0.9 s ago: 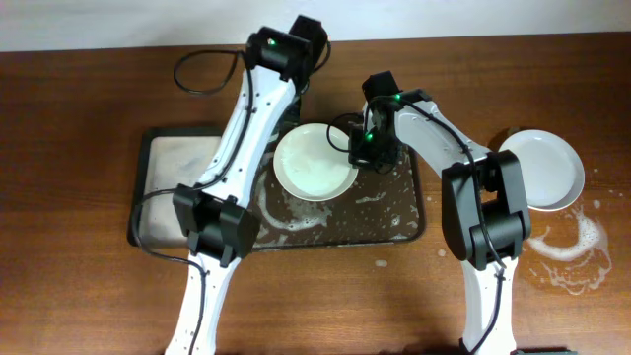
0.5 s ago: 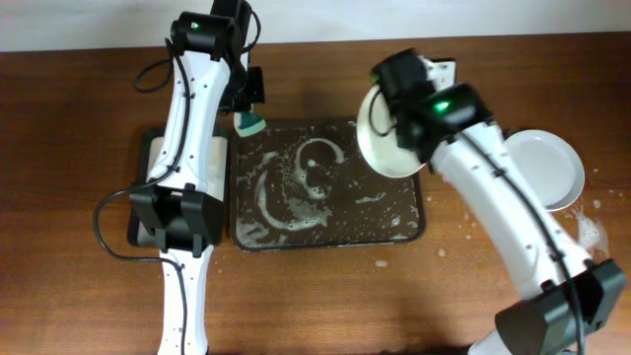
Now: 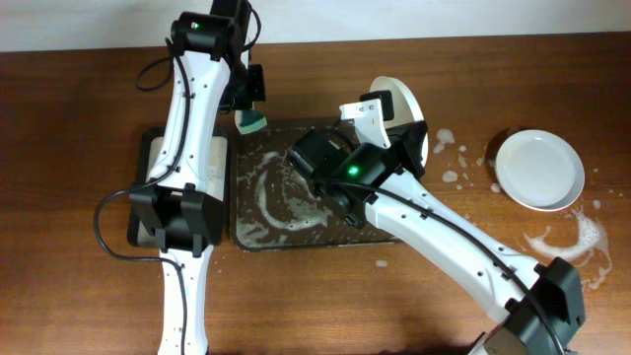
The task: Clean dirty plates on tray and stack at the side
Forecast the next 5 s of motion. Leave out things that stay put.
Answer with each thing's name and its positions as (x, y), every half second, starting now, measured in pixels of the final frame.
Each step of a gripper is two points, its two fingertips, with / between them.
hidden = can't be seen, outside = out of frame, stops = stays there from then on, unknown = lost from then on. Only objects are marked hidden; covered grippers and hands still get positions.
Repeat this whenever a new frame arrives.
white plate: (401, 123) (390, 153) (439, 158) (487, 163) (535, 169) (540, 169) stops
green and yellow sponge: (250, 121) (250, 121) (236, 140) (221, 159) (206, 177) (192, 182) (186, 183) stops
robot's left gripper: (248, 104)/(248, 104) (248, 104)/(248, 104) (248, 104)/(248, 104) (247, 107)/(247, 107) (199, 163)/(199, 163) (165, 165)/(213, 156) (154, 149)/(205, 139) (154, 149)/(205, 138) (154, 149)/(205, 138) (147, 124)/(198, 112) (140, 225)/(194, 216)
robot's right gripper: (423, 125)/(423, 125) (431, 142)/(431, 142) (601, 179)/(601, 180) (559, 170)/(578, 189) (456, 136)/(484, 147) (466, 145)/(503, 156) (473, 198)/(530, 209) (455, 205)/(511, 197) (430, 221)/(481, 209) stops

